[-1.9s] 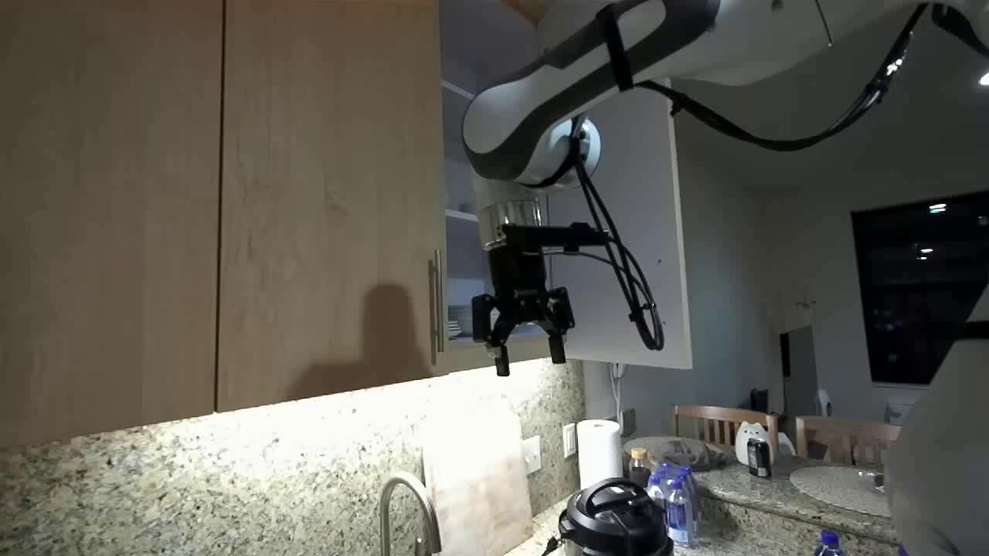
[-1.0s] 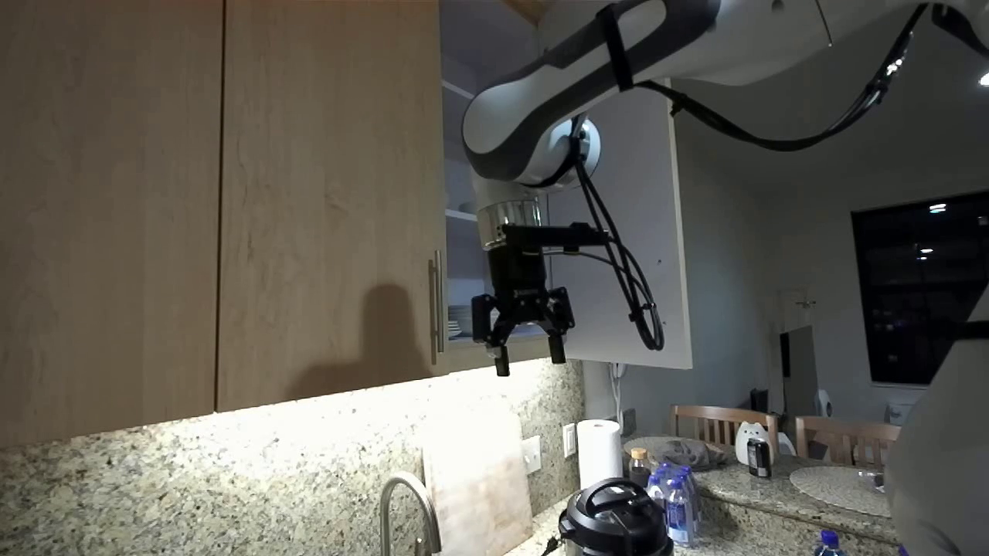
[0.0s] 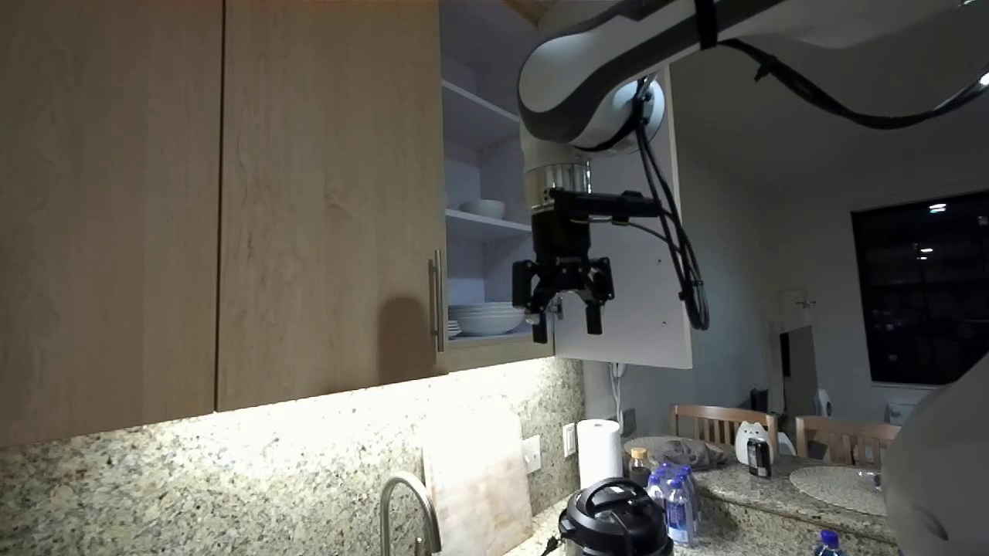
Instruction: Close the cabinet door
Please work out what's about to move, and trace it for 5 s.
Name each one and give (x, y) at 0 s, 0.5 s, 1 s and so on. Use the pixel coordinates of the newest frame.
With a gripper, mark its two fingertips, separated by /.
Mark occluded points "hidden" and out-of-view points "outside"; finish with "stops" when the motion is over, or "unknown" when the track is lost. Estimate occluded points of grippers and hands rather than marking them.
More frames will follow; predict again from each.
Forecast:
gripper: (594, 334)/(543, 343) (630, 294)/(603, 297) (656, 260)/(654, 260) (694, 242)/(690, 242) (735, 238)/(732, 237) (763, 220)/(760, 220) (771, 212)/(768, 212) (764, 192)/(762, 192) (747, 180)/(745, 180) stops

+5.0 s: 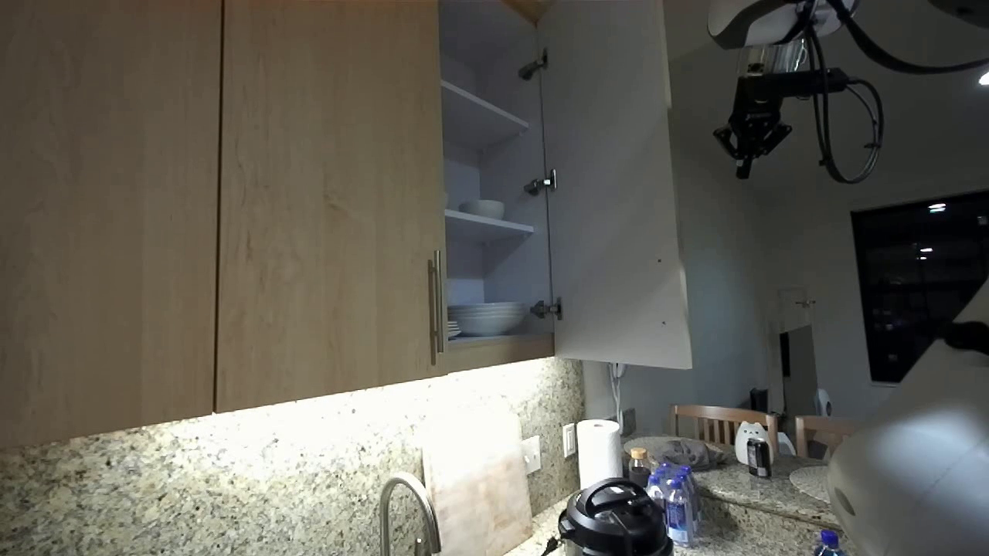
wooden cabinet door: (612, 185) (612, 185) (610, 185) (601, 185) (579, 185) (562, 186) (544, 186) (528, 187) (518, 187) (508, 187) (505, 187)
gripper: (744, 177)/(742, 177) (714, 178)/(712, 179) (691, 188)/(689, 188) (666, 181)/(665, 181) (612, 173)/(611, 172) (579, 162)/(578, 162) (547, 153)/(546, 153) (519, 151)/(518, 151) (497, 152)/(496, 152) (481, 156)/(480, 156) (482, 164)/(481, 164)

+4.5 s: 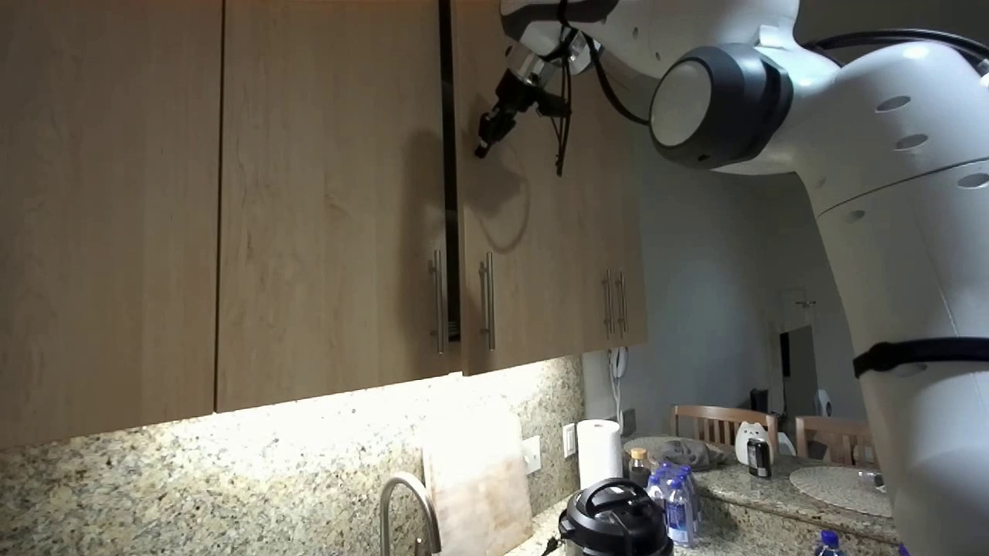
gripper: (480, 156)/(479, 156) (484, 165)/(483, 165) (516, 205)/(515, 205) (526, 255)/(526, 255) (537, 289)/(535, 289) (559, 318)/(558, 318) (590, 292)/(579, 292) (566, 197)/(542, 200) (548, 222)/(519, 223) (557, 266)/(526, 265) (568, 289)/(537, 289)

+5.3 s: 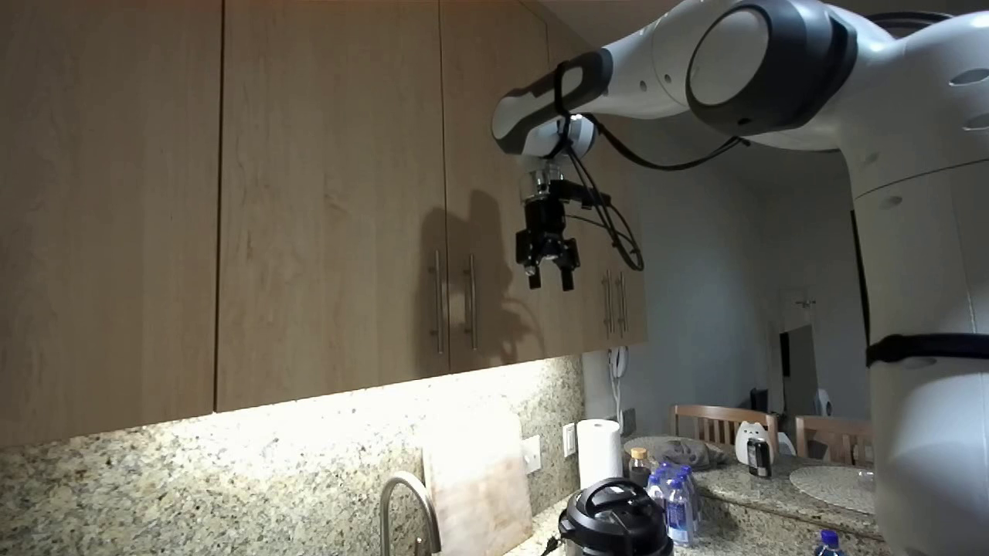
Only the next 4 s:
gripper: (569, 290)/(538, 289) (569, 290)/(538, 288) (565, 294)/(540, 293) (565, 315)/(554, 314) (584, 346)/(563, 346) (595, 365)/(557, 365) (600, 390)/(556, 389) (617, 408)/(573, 411) (630, 409)/(589, 417)

